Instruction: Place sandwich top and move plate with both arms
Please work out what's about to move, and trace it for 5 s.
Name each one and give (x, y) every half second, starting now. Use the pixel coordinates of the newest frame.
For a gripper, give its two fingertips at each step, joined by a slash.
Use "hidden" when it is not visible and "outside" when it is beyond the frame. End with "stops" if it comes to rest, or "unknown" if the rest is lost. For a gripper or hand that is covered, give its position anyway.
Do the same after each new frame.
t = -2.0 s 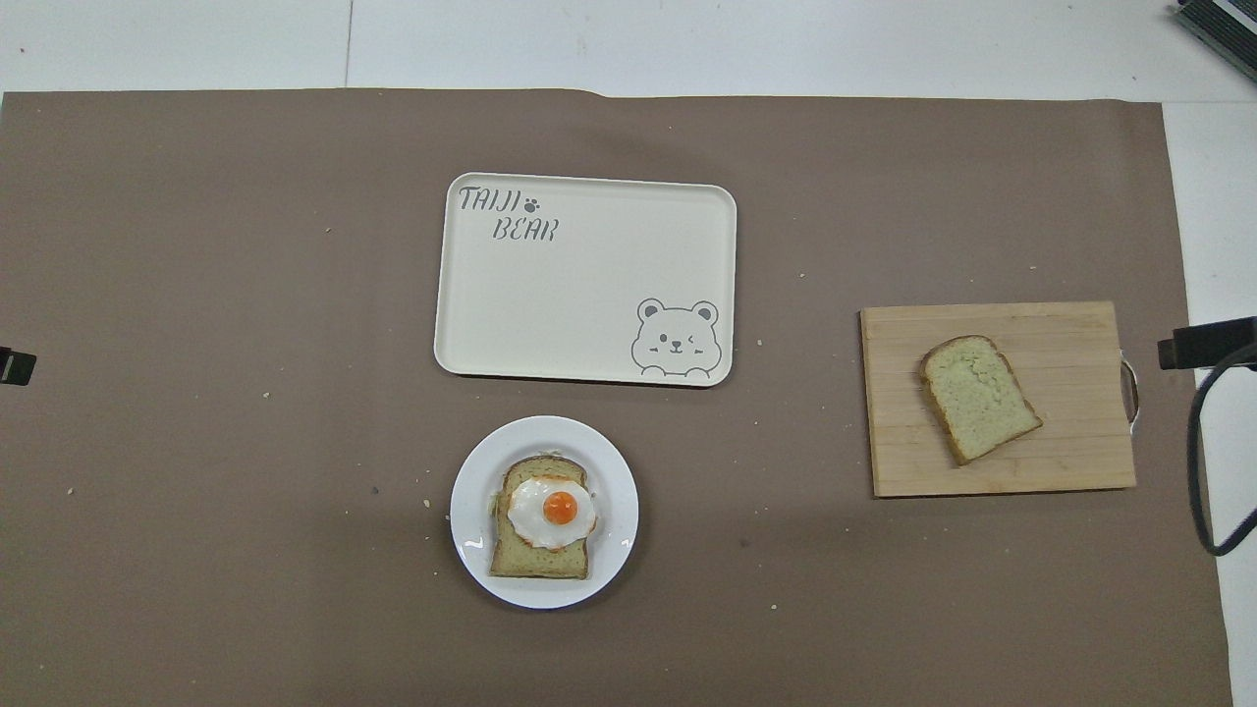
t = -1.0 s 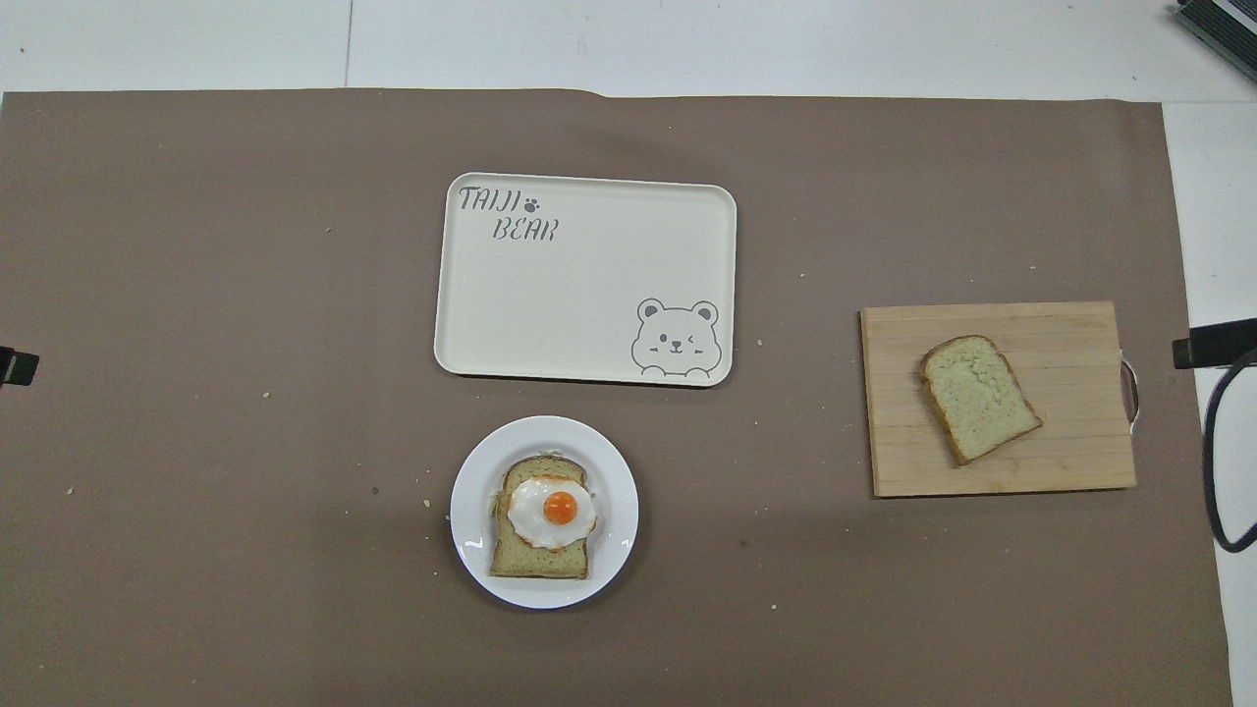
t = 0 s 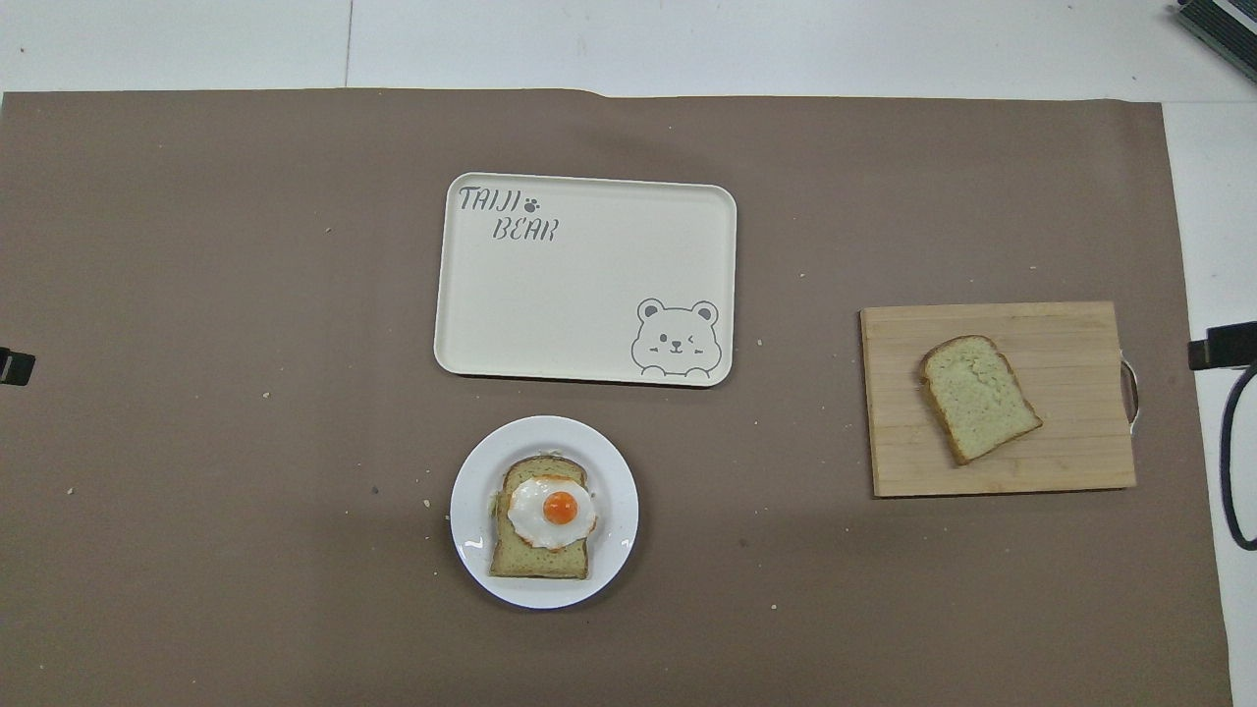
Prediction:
robot's right gripper: outside/(1201, 355) outside/(1200, 357) outside/(1192, 358) outside/(1176, 335) (1248, 311)/(1140, 311) (1227, 293)/(1124, 295) (1196, 279)/(1099, 291) (1127, 266)/(1061, 315) (1096, 276)/(1038, 326) (1047, 293)/(994, 338) (1021, 308)/(970, 351)

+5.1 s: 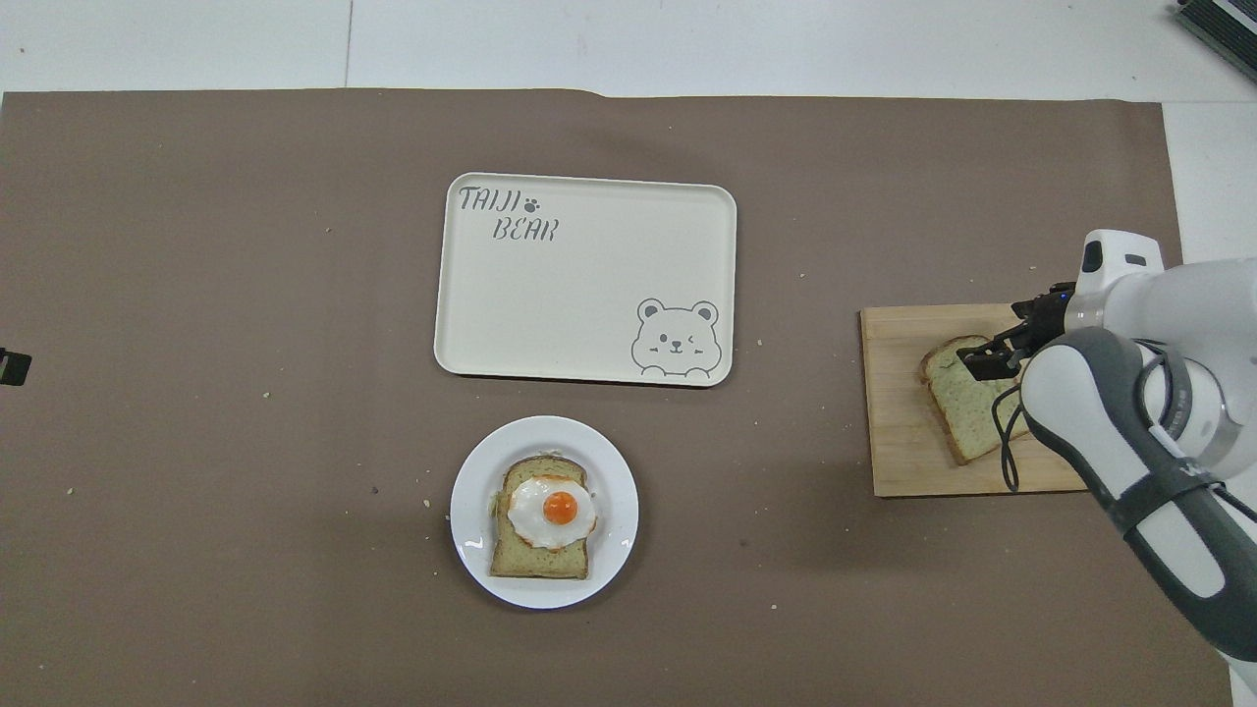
plain bread slice: (978, 399) (978, 399) (978, 399) (979, 397) (980, 395) (979, 391) (976, 386) (977, 395) (971, 421) (929, 457) (860, 489)
robot's right gripper: (1014, 312)/(964, 355) (1009, 321)/(960, 365) (1010, 323)/(962, 367) (1000, 331)/(963, 363) (982, 344)/(979, 347) (982, 344)/(979, 346) (988, 334)/(986, 336) (1002, 342)/(1000, 344) (1003, 371)/(1000, 373) (964, 407)/(961, 409) (877, 439)/(874, 440)

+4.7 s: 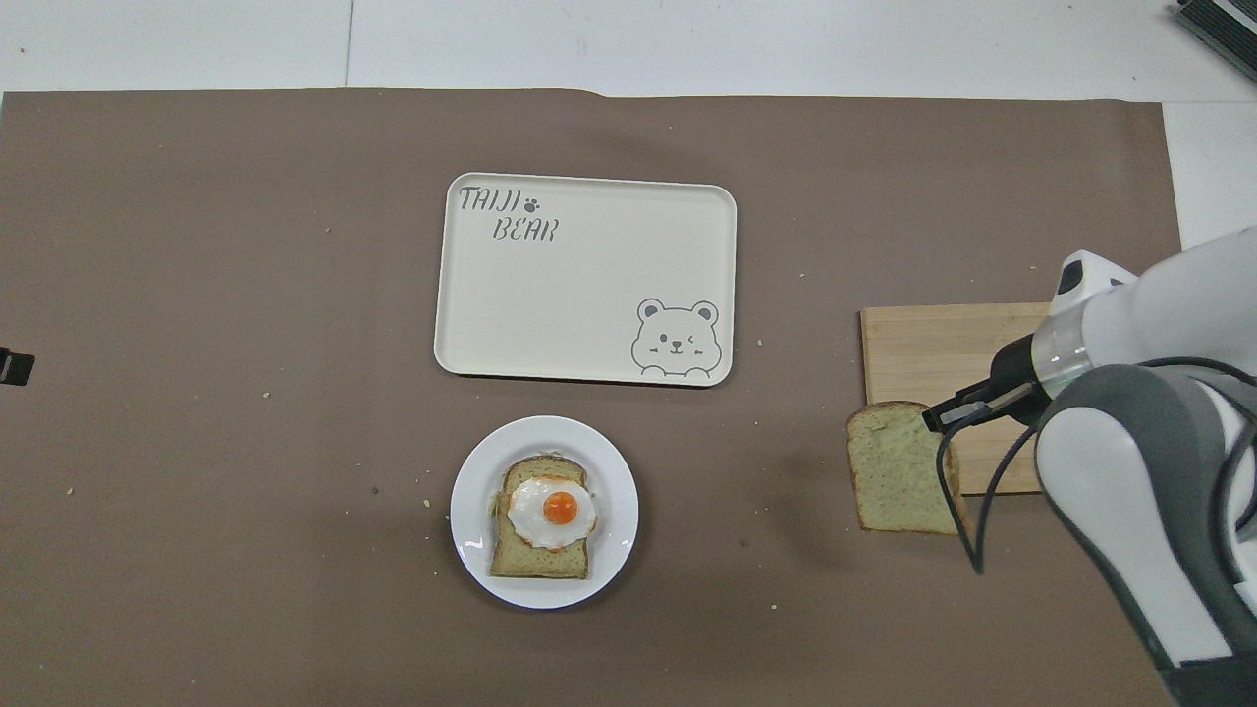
plain bread slice: (905, 469) (839, 498) (762, 527) (651, 539) (556, 554) (511, 556) (524, 528) stops
robot's left gripper: (21, 368)/outside (21, 368)/outside (22, 368)/outside (22, 368)/outside (22, 368)/outside (22, 368)/outside (22, 368)/outside (22, 368)/outside (22, 368)/outside (89, 383)/outside (231, 451)/(161, 439)
robot's right gripper: (935, 418)/(932, 419) (862, 448)/(858, 449) (786, 474)/(782, 474) (655, 471)/(651, 472) (588, 516)/(584, 516) (535, 518)/(531, 519) (561, 486)/(558, 487) (586, 478)/(554, 486) (668, 409)/(598, 430) (774, 336)/(702, 350) (836, 327)/(760, 336)

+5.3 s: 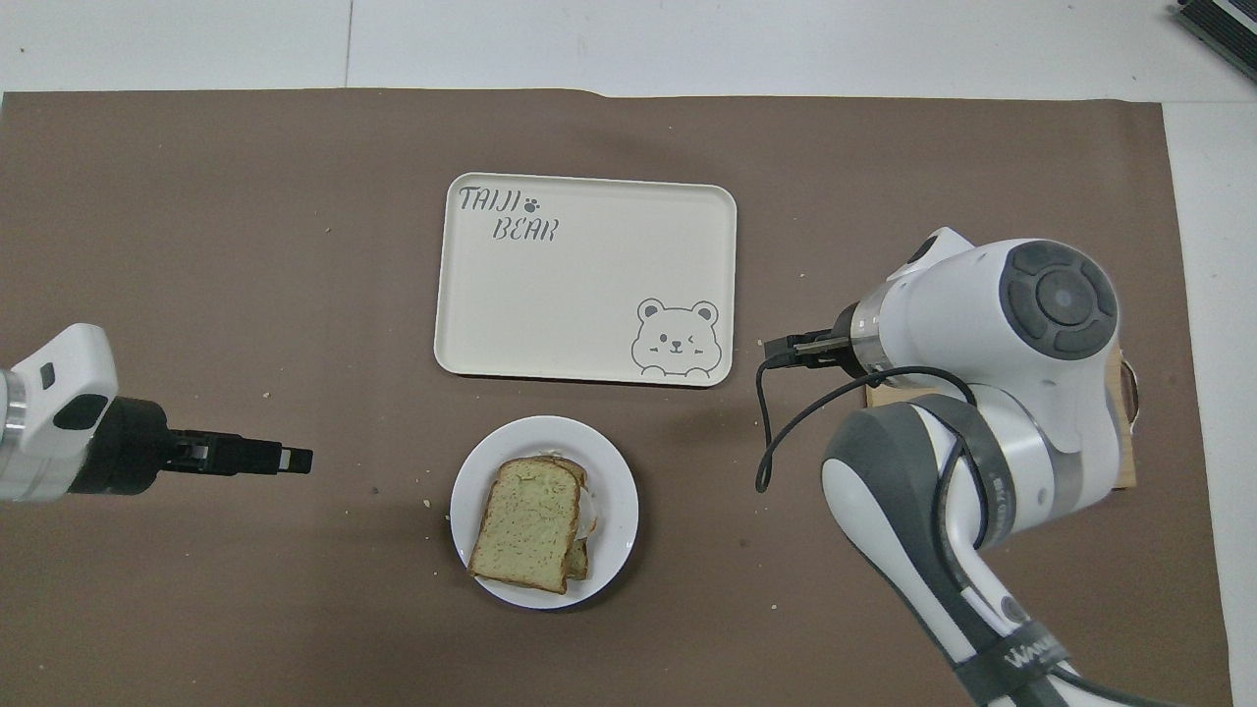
plain bread slice: (526, 524) (526, 524) (526, 524) (526, 524) (526, 529) (525, 538) (528, 493) (536, 391) (562, 313) (569, 298) (564, 298)
round white plate: (544, 511) (544, 511) (544, 511) (544, 511) (545, 512) (545, 510) (545, 466) (551, 365) (572, 290) (579, 277) (577, 279)
bread slice with egg topping: (540, 518) (540, 518) (540, 518) (540, 518) (541, 520) (544, 521) (546, 477) (555, 377) (574, 303) (583, 289) (579, 289)
fried egg: (552, 513) (552, 513) (552, 513) (552, 513) (553, 515) (556, 515) (558, 470) (567, 369) (584, 295) (591, 283) (589, 283)
robot's left gripper: (303, 457)/(250, 455) (388, 481)/(361, 481) (441, 500)/(425, 498) (461, 512)/(449, 508) (475, 520)/(466, 517) (473, 522)/(472, 522) (471, 485)/(470, 485) (475, 387)/(474, 388) (505, 310)/(504, 311) (514, 295)/(507, 300) (469, 268)/(435, 279)
robot's right gripper: (858, 348)/(780, 355) (944, 361)/(862, 367) (1049, 345)/(956, 352) (1154, 334)/(1047, 340) (1157, 327)/(1050, 333) (1202, 327)/(1093, 337) (1223, 347)/(1112, 354) (1212, 344)/(1102, 354) stops

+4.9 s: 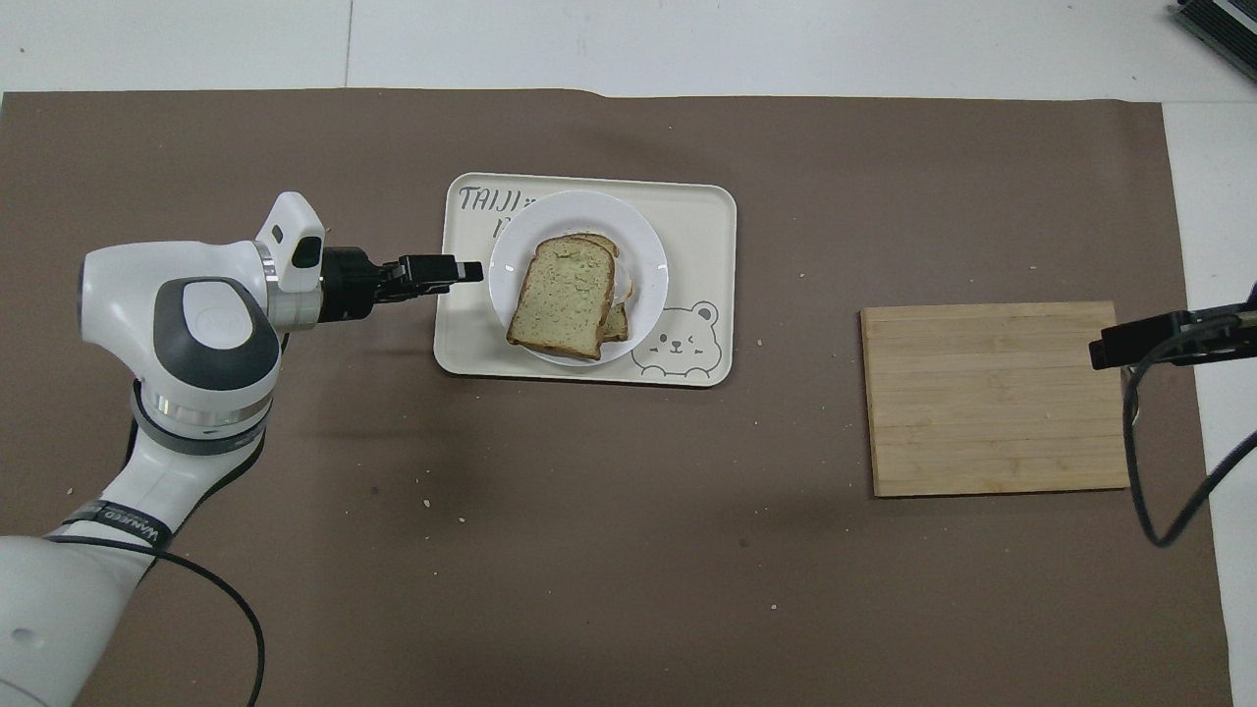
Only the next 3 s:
robot's left gripper: (479, 270)/(450, 283) (334, 267)/(270, 260) (100, 267)/outside (52, 274)/outside (58, 281)/outside (6, 309)/outside (7, 340)/outside

